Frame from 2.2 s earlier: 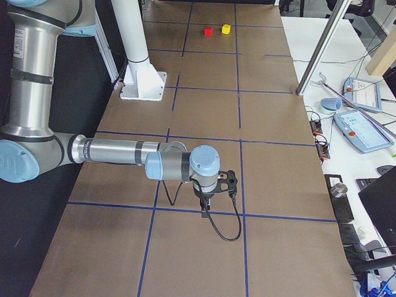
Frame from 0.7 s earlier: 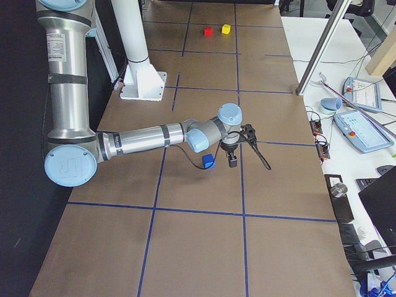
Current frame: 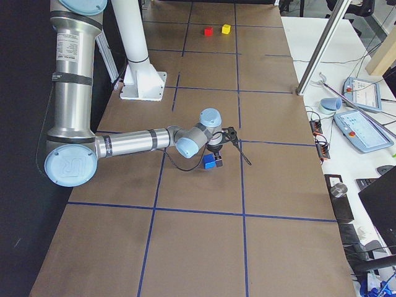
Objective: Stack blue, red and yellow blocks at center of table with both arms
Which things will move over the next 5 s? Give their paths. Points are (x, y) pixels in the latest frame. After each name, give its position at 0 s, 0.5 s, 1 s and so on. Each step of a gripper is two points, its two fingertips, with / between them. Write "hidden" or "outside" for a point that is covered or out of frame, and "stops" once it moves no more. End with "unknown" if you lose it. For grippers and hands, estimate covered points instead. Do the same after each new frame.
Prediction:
blue block: (209, 161) (209, 161) (209, 160) (210, 158) (219, 129) (223, 106) (220, 97) (216, 87) stops
robot's right gripper: (214, 150)/(218, 165) (207, 153)/(212, 168) (206, 157)/(211, 170) (209, 154)/(212, 163) (220, 127)/(222, 135) (222, 95)/(223, 102) (217, 83)/(217, 89) (215, 82)/(215, 87) (214, 82)/(214, 89) (221, 76)/(221, 85) (238, 80)/(240, 90)

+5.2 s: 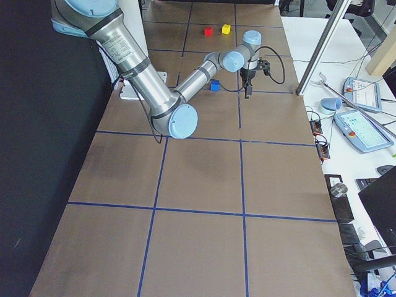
robot's left gripper: outside/(211, 3) (212, 0)/(211, 4) outside/(211, 4) outside/(216, 3) outside/(221, 4) (222, 5)/(219, 9) (217, 13)/(214, 18) (214, 21)/(212, 26) (210, 27)/(207, 32) (207, 30)/(204, 35) (206, 32)/(203, 37)
robot's right gripper: (244, 88)/(247, 100) (252, 127)/(260, 142) (230, 179)/(240, 198) (213, 195)/(217, 217) (213, 193)/(216, 216) (213, 193)/(216, 216) (212, 194)/(215, 217) (212, 194)/(215, 217) (212, 195)/(215, 217) stops

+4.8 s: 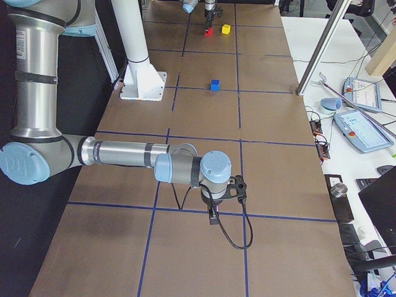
red block: (209, 32) (209, 32) (213, 42) (218, 52) (221, 62) (218, 70) (215, 78) stops
robot's left gripper: (206, 31)/(203, 36) (206, 34)/(205, 37) (213, 38)/(212, 40) (222, 48)/(222, 51) (216, 65)/(216, 69) (214, 75)/(214, 80) (213, 78)/(213, 83) (213, 79)/(213, 84) (212, 80)/(212, 85) (214, 75)/(214, 83) (222, 60)/(222, 68)

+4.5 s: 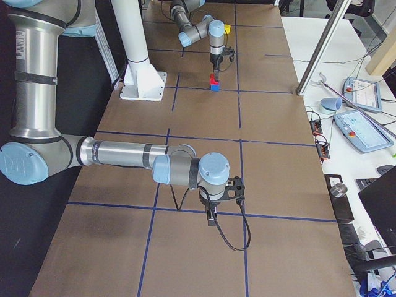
yellow block: (226, 29) (226, 29) (226, 29) (226, 29) (226, 29) (226, 29) (226, 29) (228, 30) (231, 30) (234, 31) (231, 39)
robot's left gripper: (214, 75)/(214, 83) (222, 60)/(222, 68) (229, 35)/(226, 41) (225, 14)/(221, 19) (222, 16)/(218, 21) (224, 23)/(220, 28) (224, 27)/(221, 31) (222, 30)/(218, 35) (222, 34)/(219, 37) (228, 35)/(226, 37) (234, 44)/(233, 47)

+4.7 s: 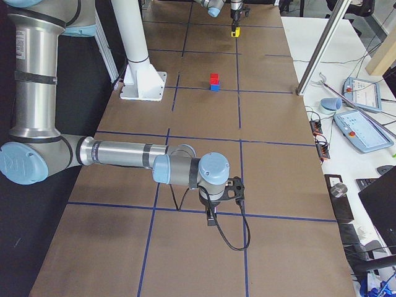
yellow block: (235, 32) (229, 43) (223, 55) (218, 63) (218, 66) (217, 69) (217, 71) stops
robot's left gripper: (231, 36)/(230, 39) (233, 47)/(233, 50) (222, 57)/(223, 61) (214, 67)/(214, 72) (214, 71)/(214, 76) (214, 73)/(215, 78) (214, 72)/(214, 78) (212, 74)/(212, 79) (211, 74)/(211, 79) (212, 74)/(212, 79) (212, 71)/(212, 78)

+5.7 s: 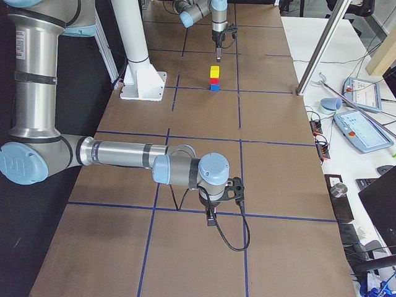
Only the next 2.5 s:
robot's left gripper: (216, 55)/(216, 63) (225, 32)/(222, 39) (226, 7)/(222, 13) outside/(210, 1) outside/(206, 1) outside/(206, 1)

